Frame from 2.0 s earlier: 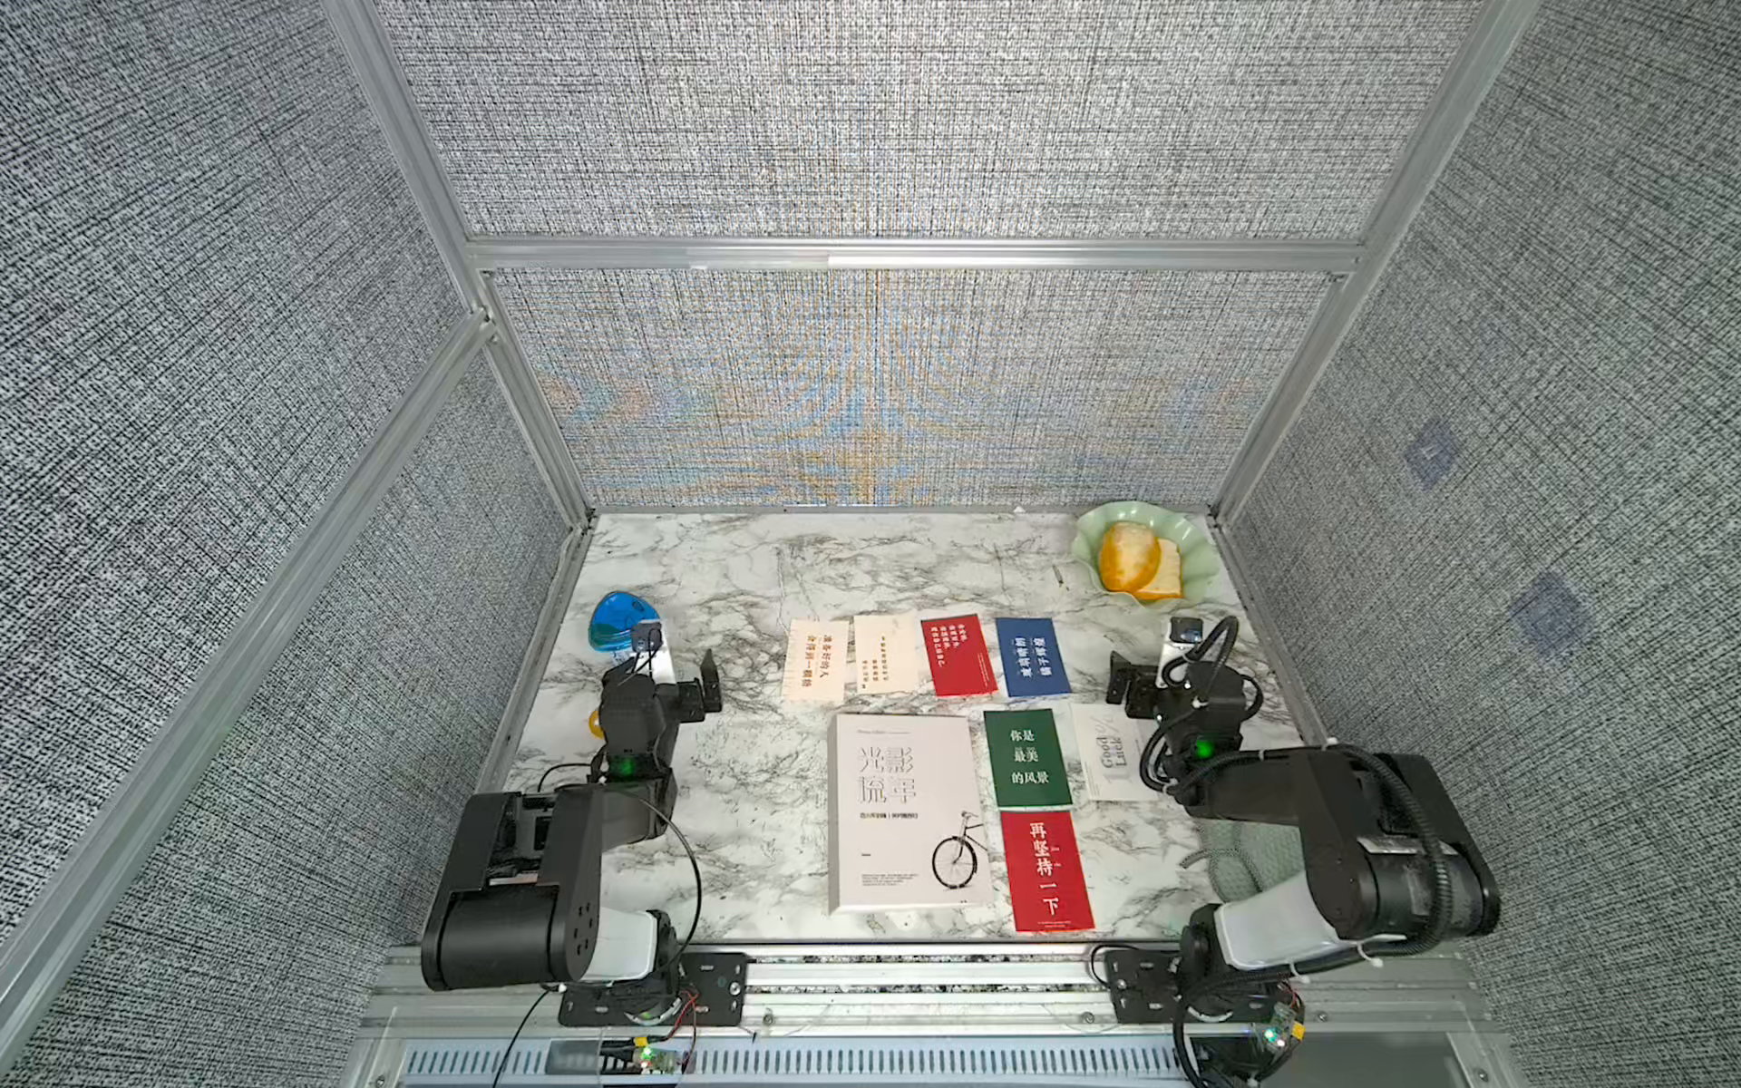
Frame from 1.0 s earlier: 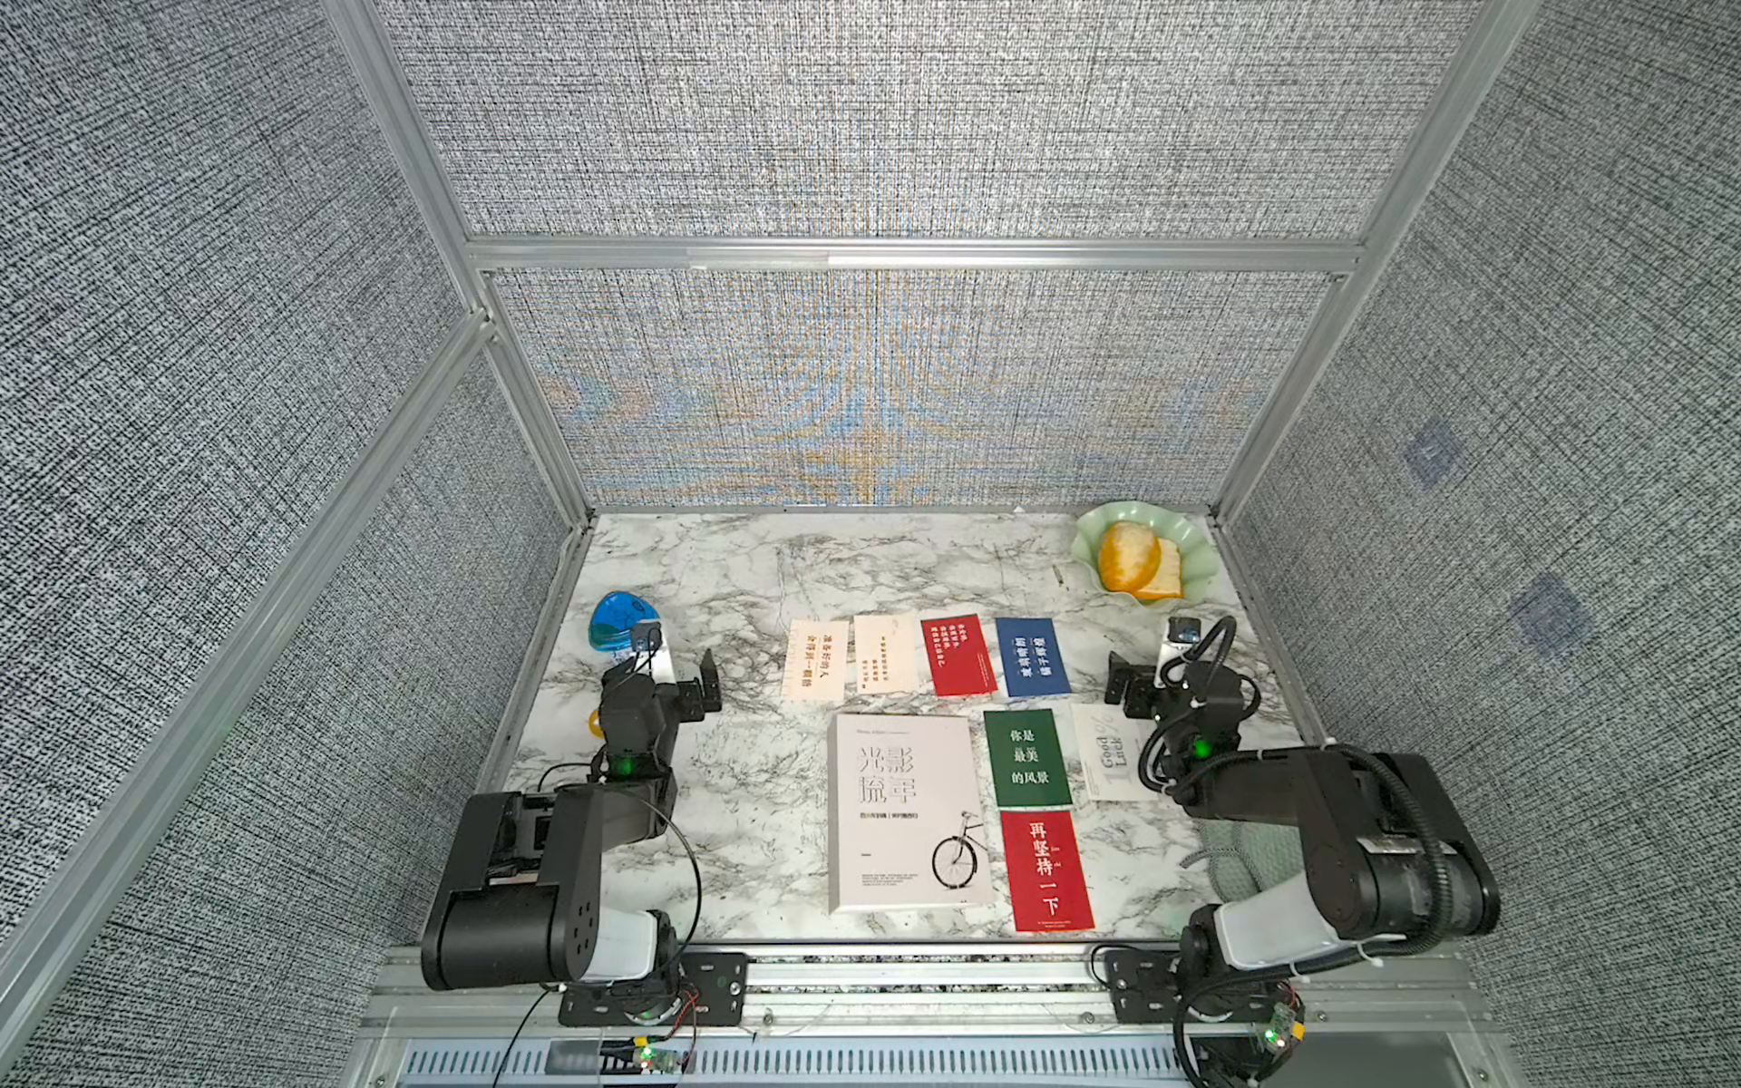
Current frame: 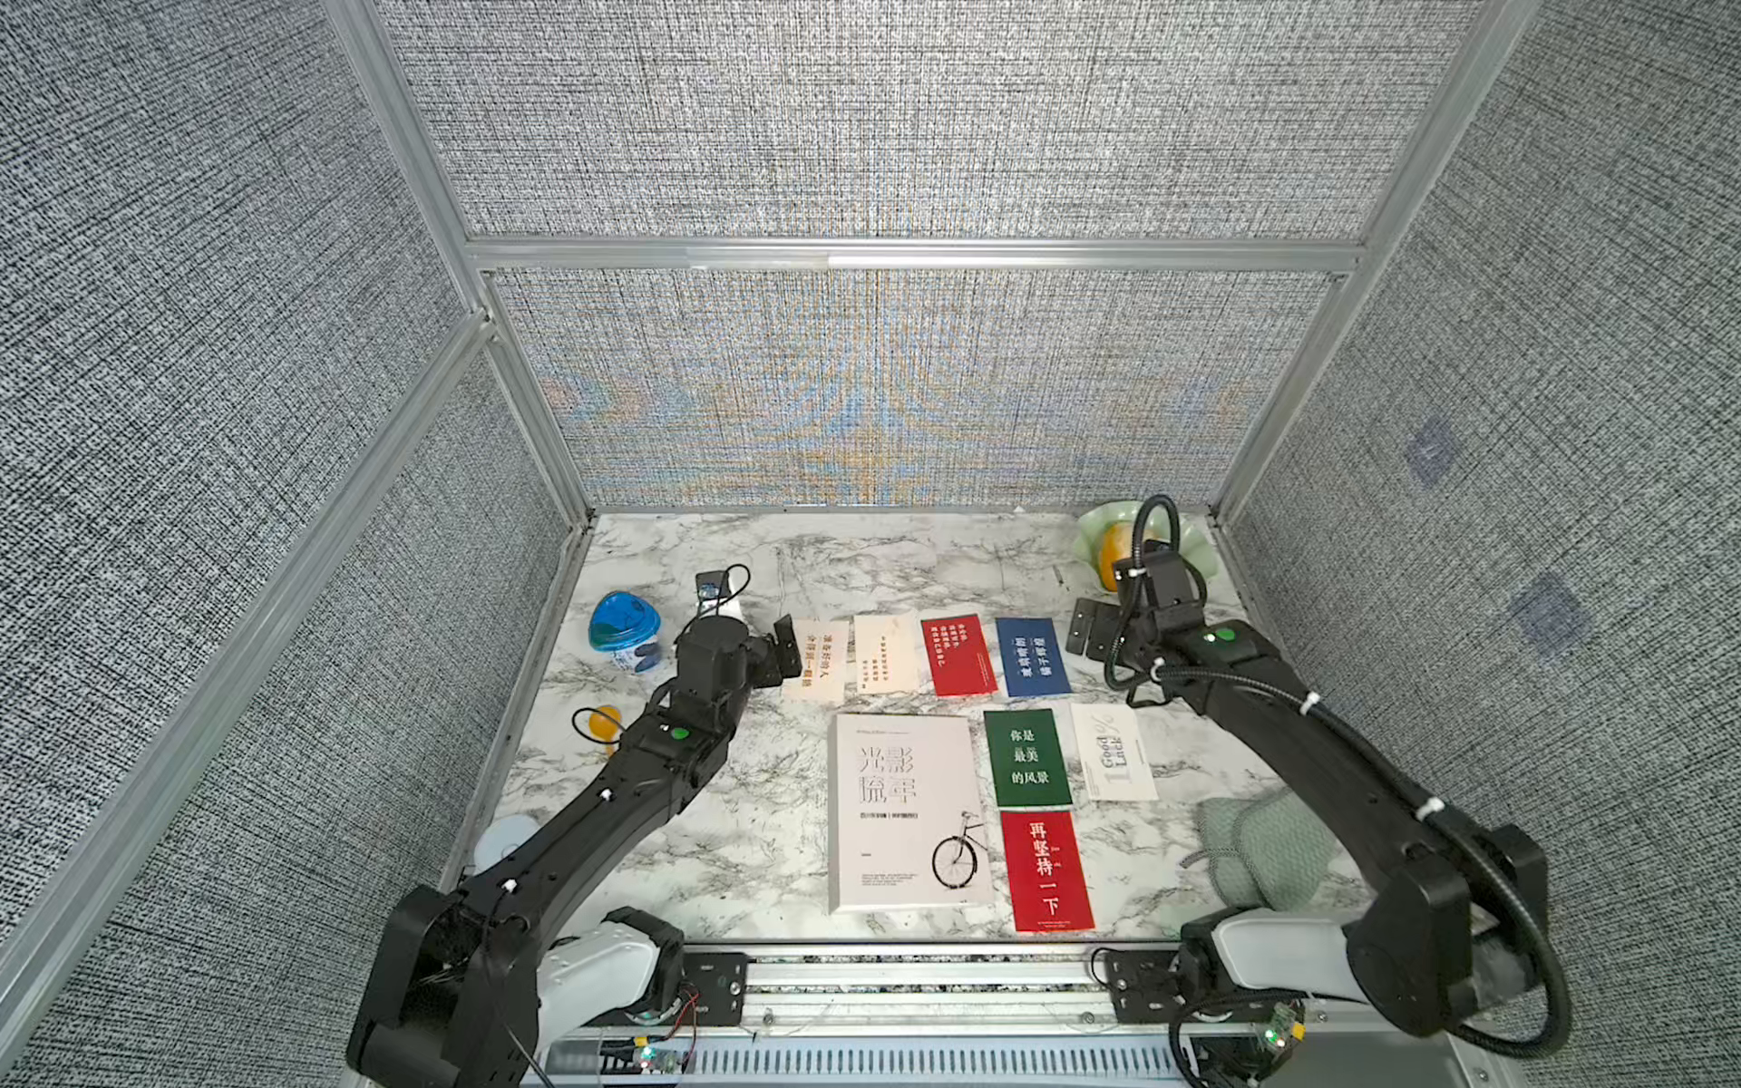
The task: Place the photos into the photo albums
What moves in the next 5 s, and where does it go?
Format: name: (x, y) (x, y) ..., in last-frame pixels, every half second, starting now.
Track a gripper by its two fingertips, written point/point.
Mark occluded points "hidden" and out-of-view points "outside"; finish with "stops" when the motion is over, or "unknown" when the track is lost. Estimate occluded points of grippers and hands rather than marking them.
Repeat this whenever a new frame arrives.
white photo album with bicycle cover: (906, 811) (906, 811) (906, 811) (906, 811) (909, 806) (911, 796) (911, 794) (911, 794) (911, 792) (907, 787) (867, 799)
robot's left gripper: (721, 627)/(786, 618) (815, 693)/(855, 694) (827, 786)/(868, 789) (827, 809)/(877, 809) (843, 803)/(890, 801) (839, 799)/(886, 797) (839, 780)/(888, 780) (836, 778)/(885, 777) (836, 773)/(884, 773) (793, 736)/(844, 732) (677, 666)/(738, 655)
robot's right gripper: (1080, 623)/(1152, 639) (973, 697)/(1020, 707) (948, 783)/(993, 794) (940, 801)/(982, 814) (937, 793)/(974, 807) (932, 762)/(964, 775) (928, 771)/(964, 779) (928, 782)/(972, 781) (926, 778)/(971, 774) (879, 751)/(919, 747) (752, 746)/(790, 742)

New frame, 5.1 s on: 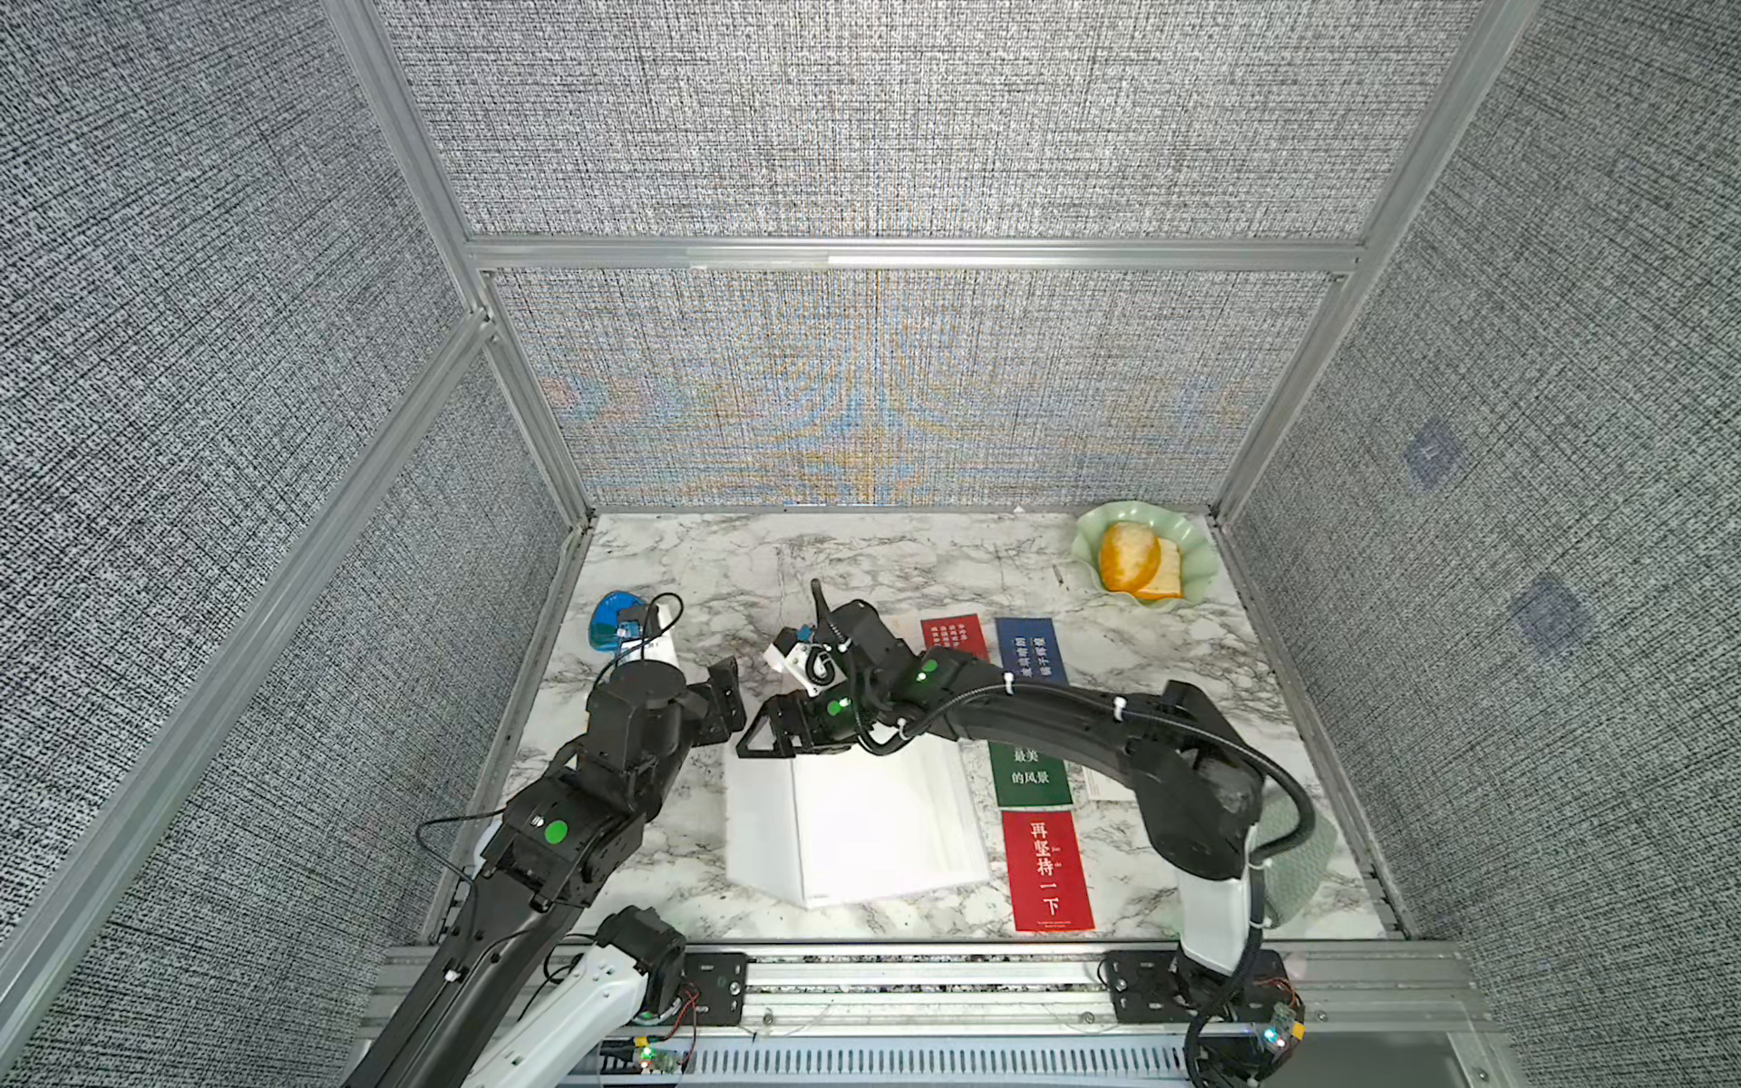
white photo album with bicycle cover: (857, 802) (826, 813) (824, 813) (824, 813) (823, 808) stops
robot's left gripper: (671, 672)/(732, 661) (728, 731)/(780, 726) (768, 784)/(810, 775) (752, 823)/(792, 804) (734, 828)/(775, 807) (739, 810)/(781, 791) (746, 814)/(787, 795) (748, 815)/(788, 796) (735, 810)/(776, 792) (701, 741)/(746, 722) (670, 724)/(720, 709)
robot's right gripper: (740, 749)/(779, 746) (794, 734)/(835, 734) (883, 787)/(930, 786) (902, 785)/(950, 785) (891, 788)/(938, 789) (882, 789)/(928, 791) (880, 787)/(926, 791) (850, 785)/(895, 788) (821, 772)/(868, 771) (751, 751)/(796, 748) (751, 735)/(797, 731)

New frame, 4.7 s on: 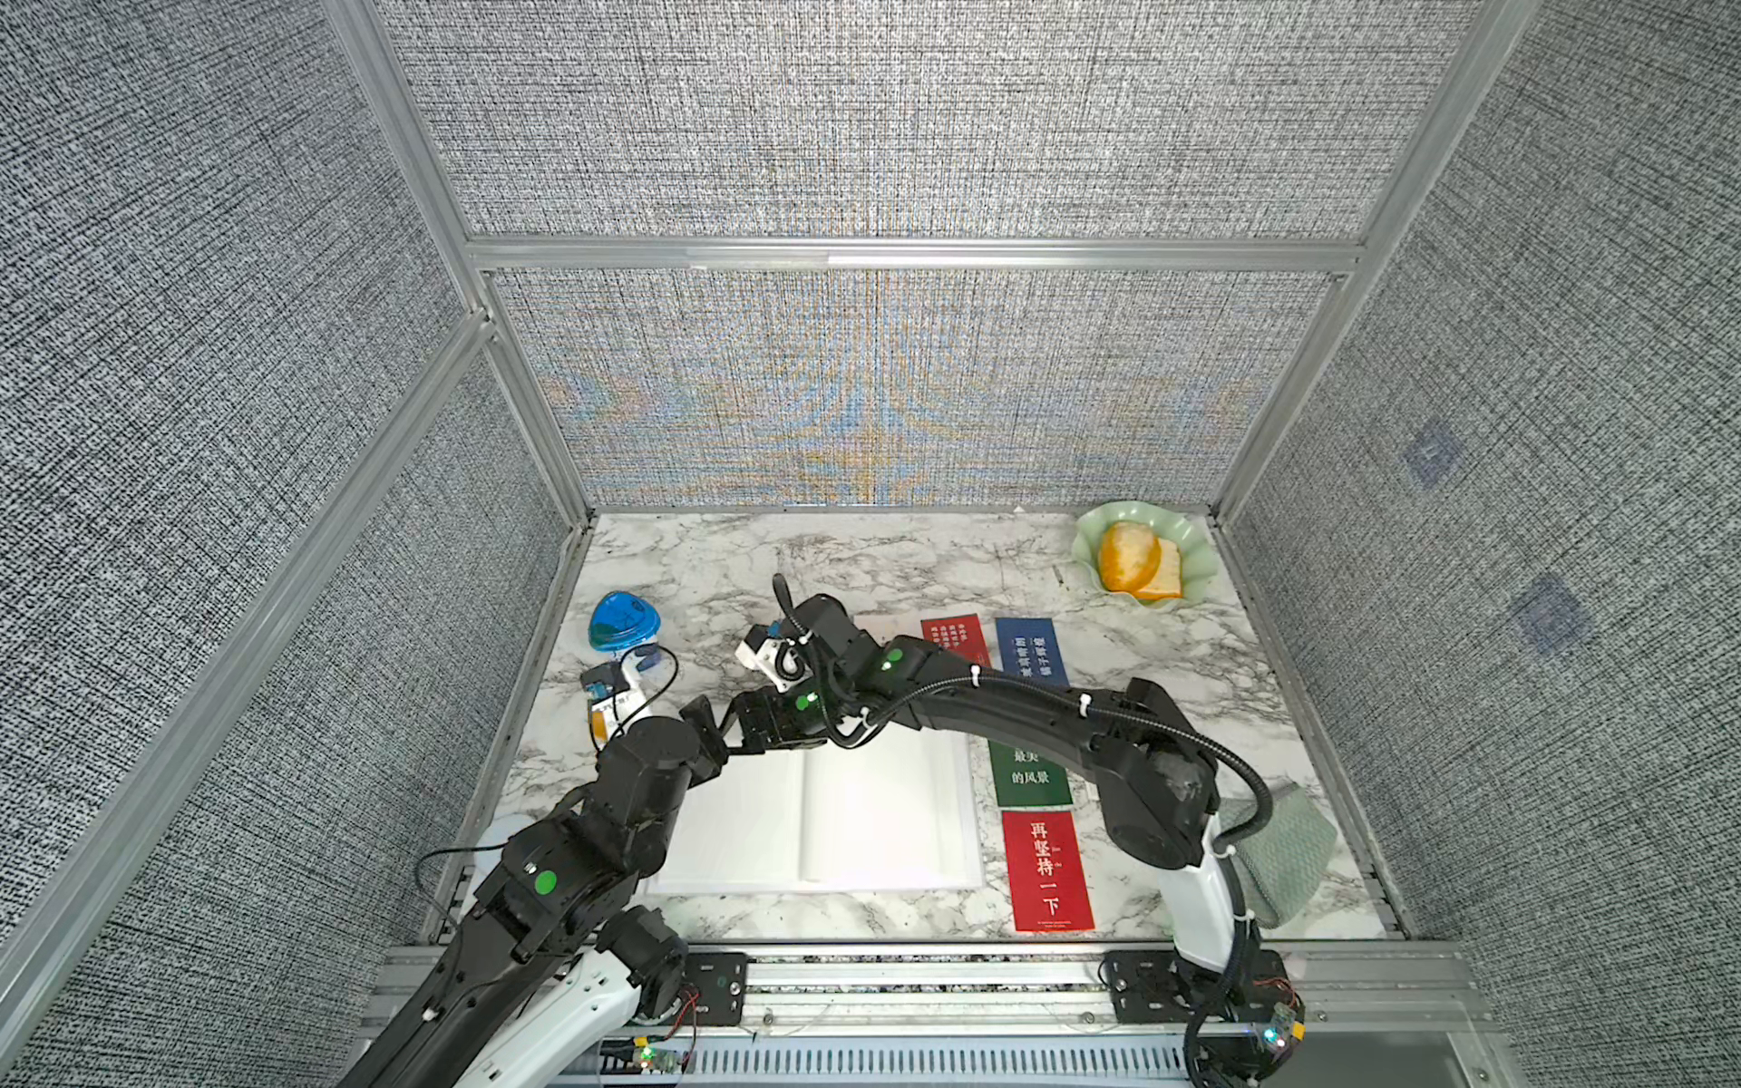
robot's left gripper: (659, 722)/(706, 701) (717, 737)/(764, 727) (765, 744)/(809, 735) (766, 756)/(810, 748) (723, 732)/(768, 719) (676, 713)/(725, 697) (665, 702)/(715, 687) (721, 686)/(770, 681) (787, 653)/(818, 651) (776, 627)/(803, 622) (764, 629)/(782, 624)
robot's right gripper: (713, 747)/(758, 742) (816, 758)/(864, 756) (866, 778)/(917, 778) (860, 780)/(911, 779) (798, 773)/(847, 768) (727, 766)/(772, 762) (719, 739)/(762, 738) (834, 697)/(878, 699) (902, 692)/(947, 699) (876, 641)/(918, 650) (840, 622)/(879, 632)

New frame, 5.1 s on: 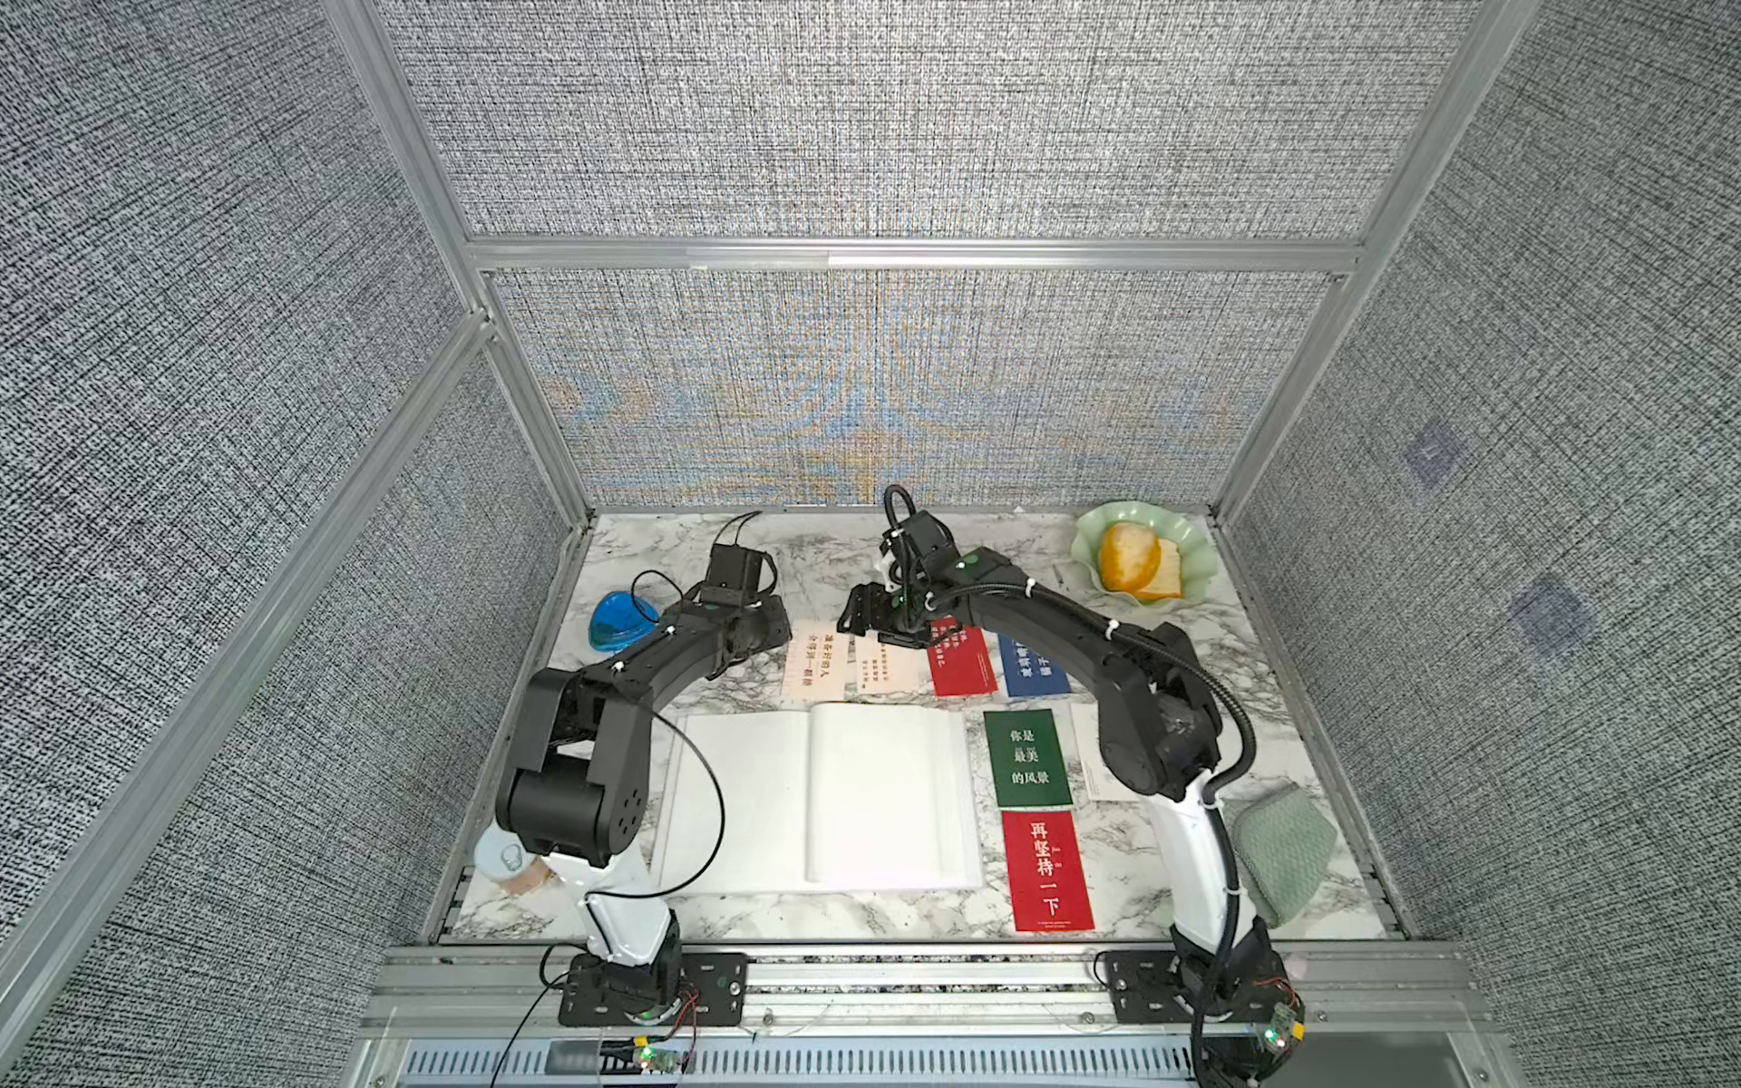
robot's left gripper: (765, 629)/(780, 625) (779, 655)/(786, 652) (783, 664)/(787, 663) stops
robot's right gripper: (840, 626)/(879, 635) (828, 637)/(859, 644) (821, 653)/(850, 660) (823, 656)/(852, 663) (821, 656)/(849, 663) (820, 654)/(848, 662) (815, 637)/(842, 647) (825, 651)/(853, 660) (821, 651)/(848, 660) (815, 644)/(841, 654) (811, 641)/(835, 652)

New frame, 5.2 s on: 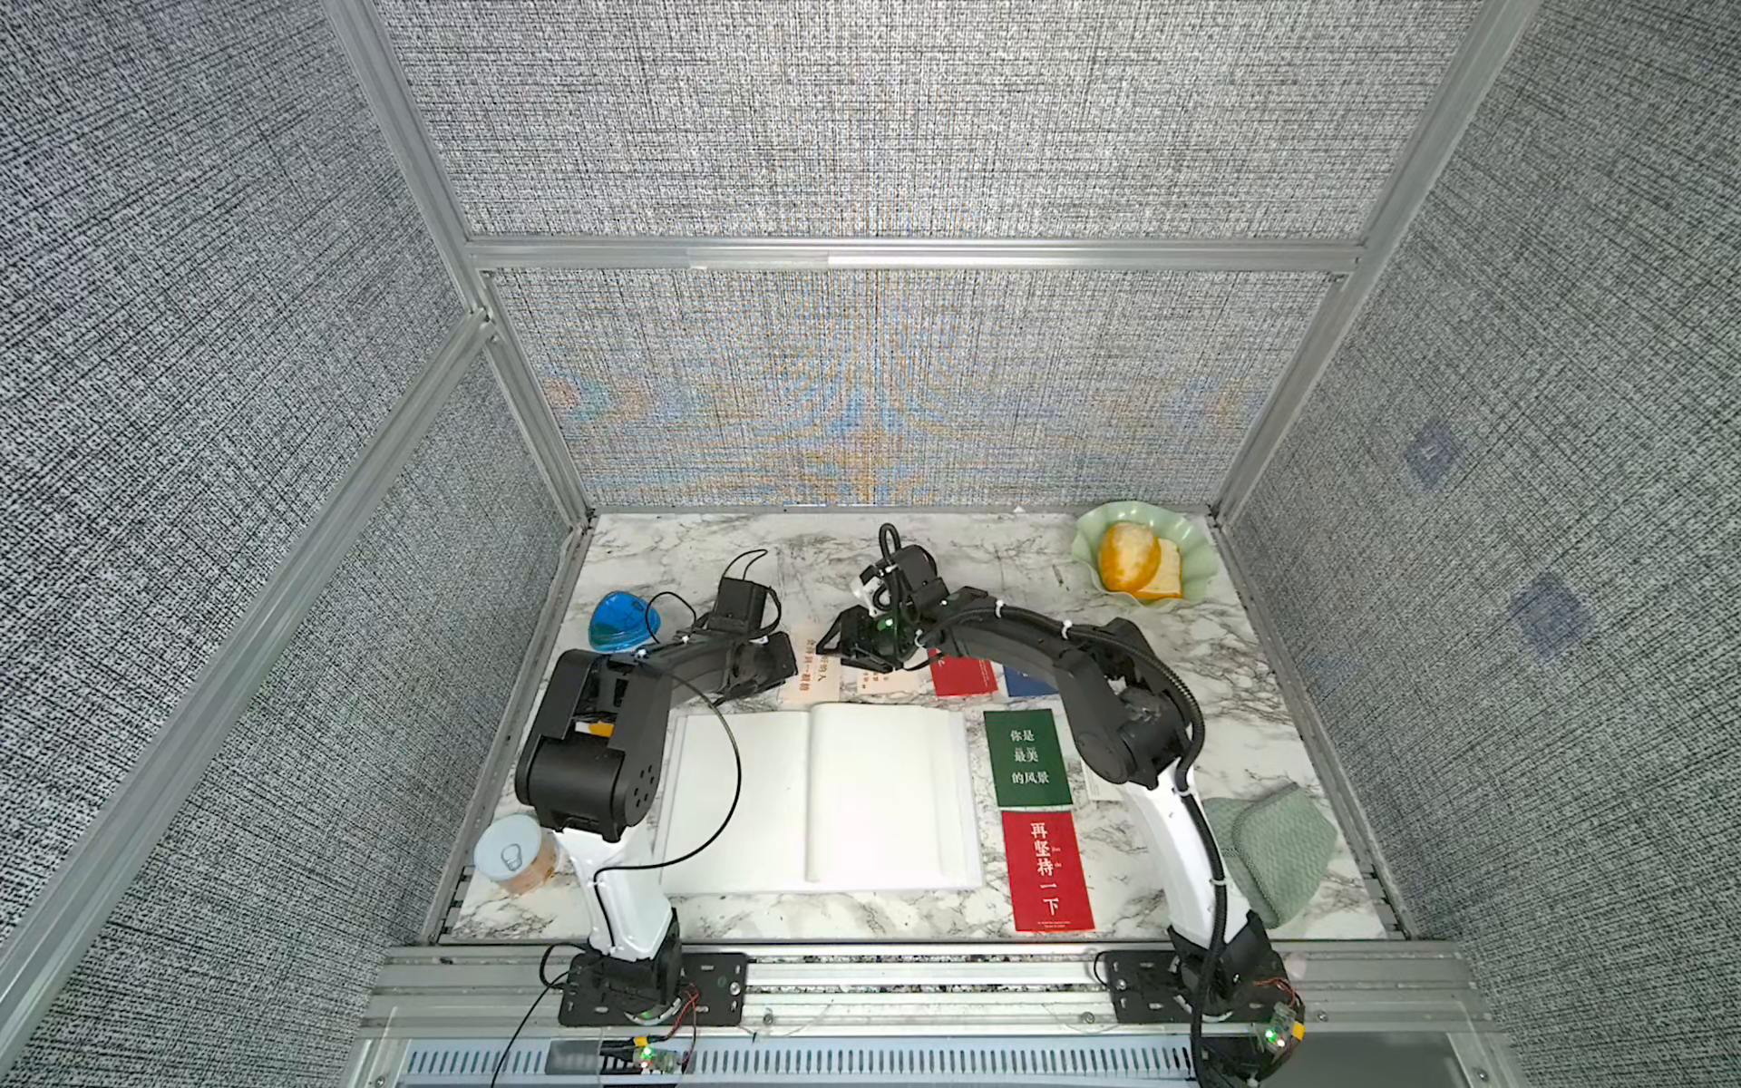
cream photo card with red text: (811, 664) (811, 666) (809, 666) (806, 651) (810, 636) (822, 623) (835, 609) (845, 616) (853, 646) (861, 665) (869, 673)
robot's left gripper: (785, 670)/(785, 670) (785, 668)/(785, 668) (784, 660)/(784, 660) (790, 667)/(790, 667) (795, 666)/(795, 666) (794, 658)/(794, 657) (769, 624)/(805, 609) (767, 614)/(804, 597) (806, 619)/(826, 609) (824, 623)/(837, 616) (840, 628)/(847, 624)
robot's right gripper: (816, 650)/(839, 660) (821, 659)/(839, 667) (818, 654)/(836, 662) (813, 633)/(829, 644) (813, 632)/(823, 638) (830, 637)/(830, 637) (846, 614)/(847, 614) (860, 623)/(860, 623) (868, 656)/(868, 656) (879, 669)/(879, 669) (891, 681)/(891, 681)

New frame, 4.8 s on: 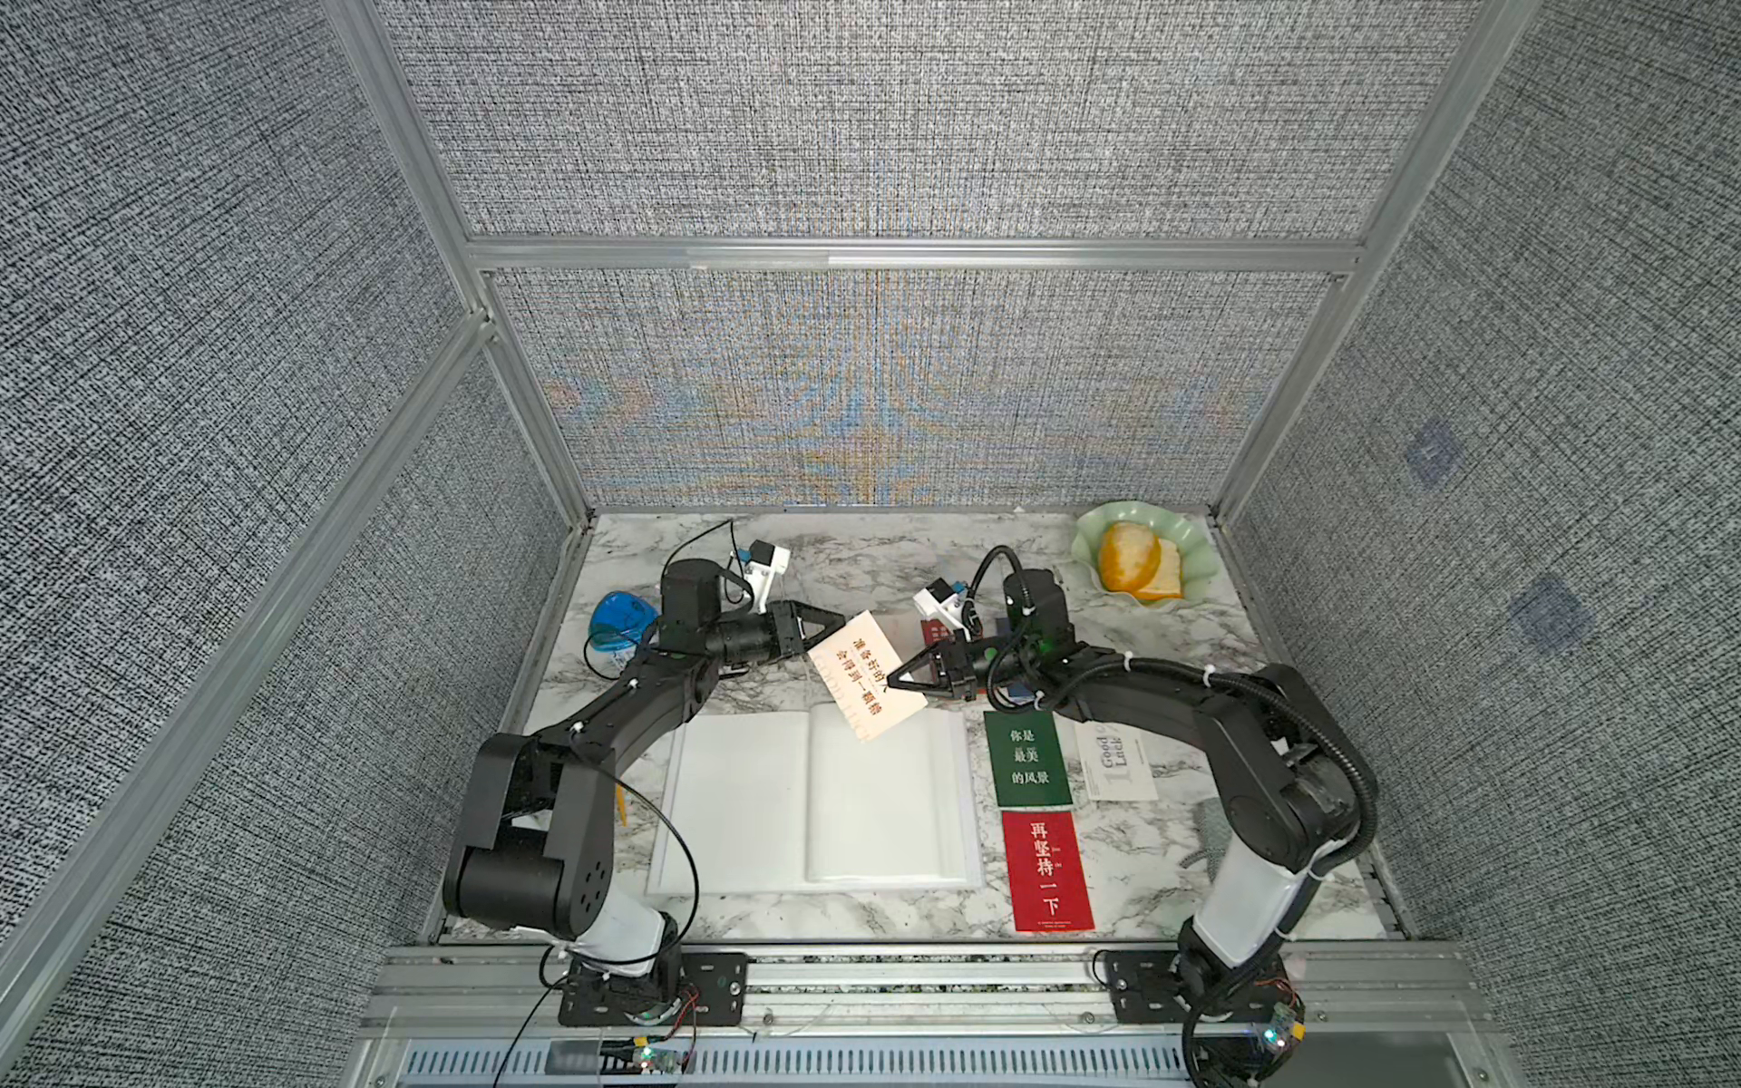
cream photo card with red text: (868, 675) (870, 672) (860, 669) (850, 664) (835, 645) (827, 639) (824, 645) (824, 642) (834, 670) (844, 698) (854, 726)
robot's left gripper: (836, 624)/(843, 621) (850, 634)/(858, 631) (854, 636)/(854, 636) (829, 639)/(829, 639) (804, 625)/(804, 625) (797, 622)/(797, 622) (793, 628)/(793, 628) (791, 630)/(792, 627) (760, 690)/(777, 676) (740, 748)/(760, 736) (726, 753)/(747, 741)
robot's right gripper: (888, 681)/(888, 681) (889, 677)/(889, 677) (887, 674)/(888, 674) (901, 659)/(910, 674) (881, 673)/(892, 692) (855, 645)/(860, 658) (842, 638)/(845, 645) (842, 645)/(842, 645) (863, 657)/(863, 657) (850, 723)/(850, 723) (862, 724)/(862, 725)

